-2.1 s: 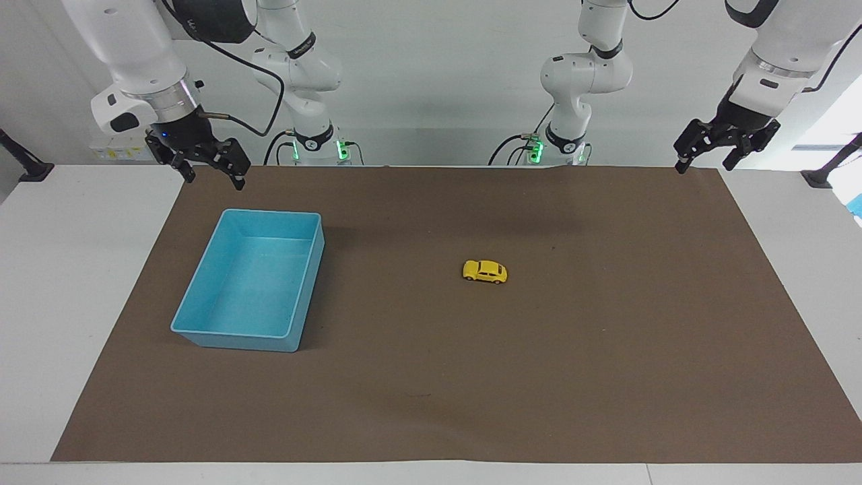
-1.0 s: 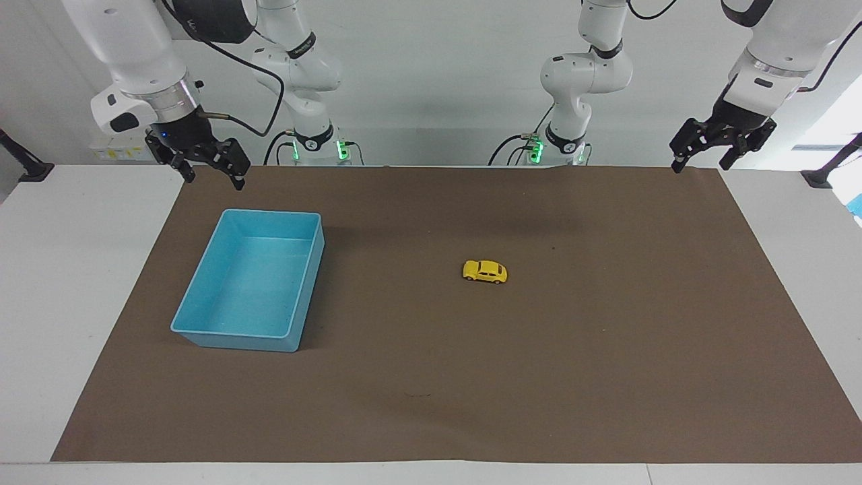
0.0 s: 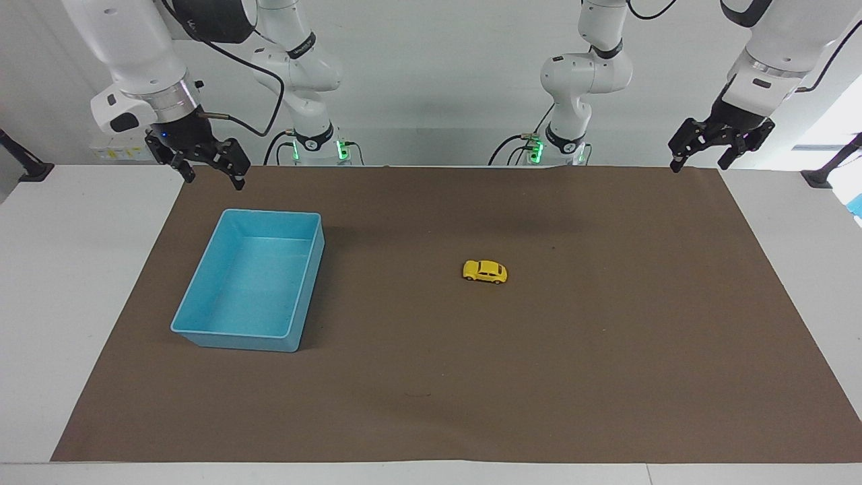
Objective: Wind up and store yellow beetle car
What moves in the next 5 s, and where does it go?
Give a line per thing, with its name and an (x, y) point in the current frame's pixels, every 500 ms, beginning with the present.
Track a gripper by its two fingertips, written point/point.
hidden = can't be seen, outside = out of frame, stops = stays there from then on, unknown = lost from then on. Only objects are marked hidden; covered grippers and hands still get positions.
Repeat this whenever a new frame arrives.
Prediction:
robot's left gripper: (678, 169)/(722, 165) (670, 169)/(713, 164) (636, 172)/(676, 164) (637, 177)/(665, 160) (646, 185)/(656, 157) (659, 192)/(648, 159) (642, 208)/(627, 175) (610, 234)/(597, 202) (561, 261)/(552, 228) (523, 282)/(516, 251) (504, 290)/(497, 259)

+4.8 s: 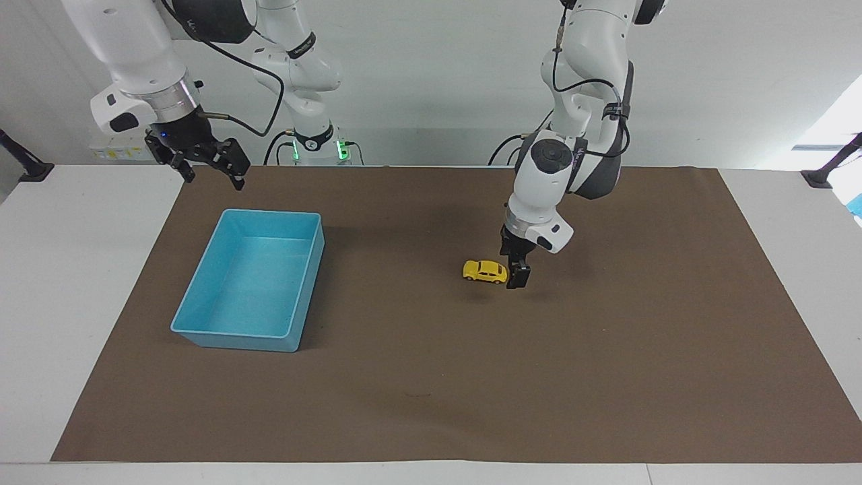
yellow beetle toy car: (485, 272) (485, 272) (485, 272) (486, 273) (491, 274) (510, 274) (523, 275) (509, 276) (444, 283) (359, 295) (339, 298)
robot's left gripper: (511, 287)/(504, 257) (492, 288)/(486, 259) (494, 286)/(488, 258) (492, 281)/(489, 266) (498, 283)/(495, 268) (523, 283)/(518, 269) (533, 283)/(527, 268) (546, 291)/(536, 265) (567, 301)/(552, 269) (573, 314)/(557, 282) (595, 321)/(577, 288)

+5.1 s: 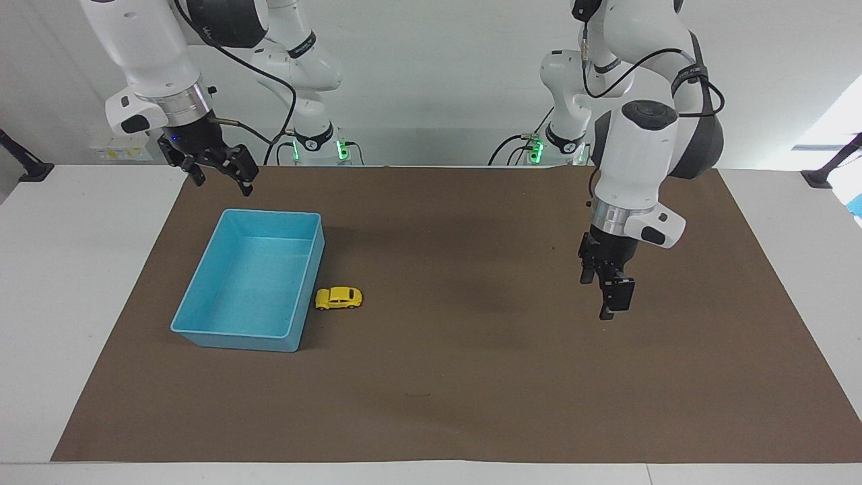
yellow beetle toy car: (339, 298) (339, 298) (339, 298) (339, 298) (339, 298) (339, 298) (339, 298) (338, 295) (347, 289) (357, 279) (337, 262)
robot's left gripper: (607, 317)/(588, 284) (651, 299)/(639, 267) (661, 274)/(664, 241) (667, 247)/(685, 219) (672, 231)/(704, 211) (700, 210)/(742, 196) (709, 202)/(755, 193) (712, 187)/(757, 182) (711, 186)/(756, 181) (691, 179)/(736, 176) (690, 178)/(735, 175)
robot's right gripper: (202, 182)/(246, 192) (235, 178)/(271, 197) (277, 199)/(300, 227) (322, 231)/(332, 263) (332, 246)/(335, 280) (342, 264)/(343, 297) (338, 274)/(339, 305) (339, 283)/(340, 304) (348, 282)/(349, 297) (360, 272)/(363, 288) (336, 249)/(346, 263)

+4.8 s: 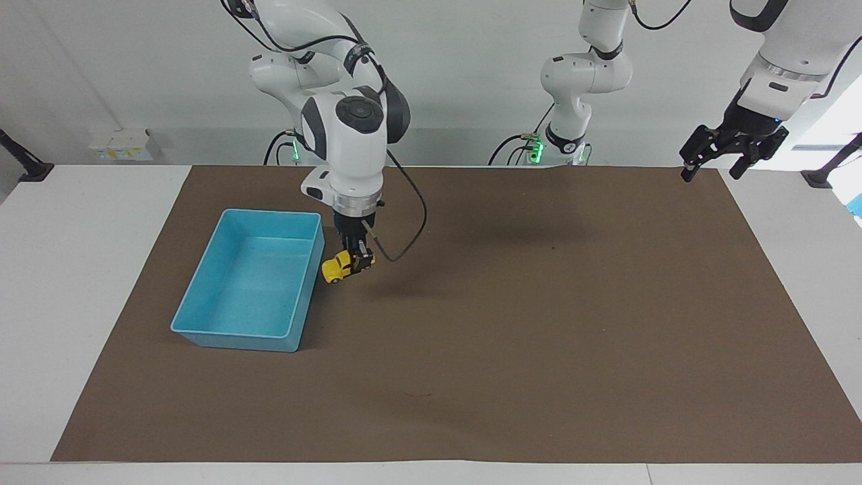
yellow beetle toy car: (345, 265) (319, 256) (284, 252) (256, 249) (245, 255) (249, 268) (260, 272) (265, 276) stops
robot's right gripper: (347, 255)/(354, 270) (322, 244)/(335, 257) (289, 238)/(306, 246) (247, 238)/(268, 241) (239, 247)/(259, 247) (242, 261)/(261, 261) (253, 266)/(271, 266) (259, 271)/(277, 270) (238, 259)/(276, 259) (206, 222)/(248, 227) (202, 188)/(245, 196)

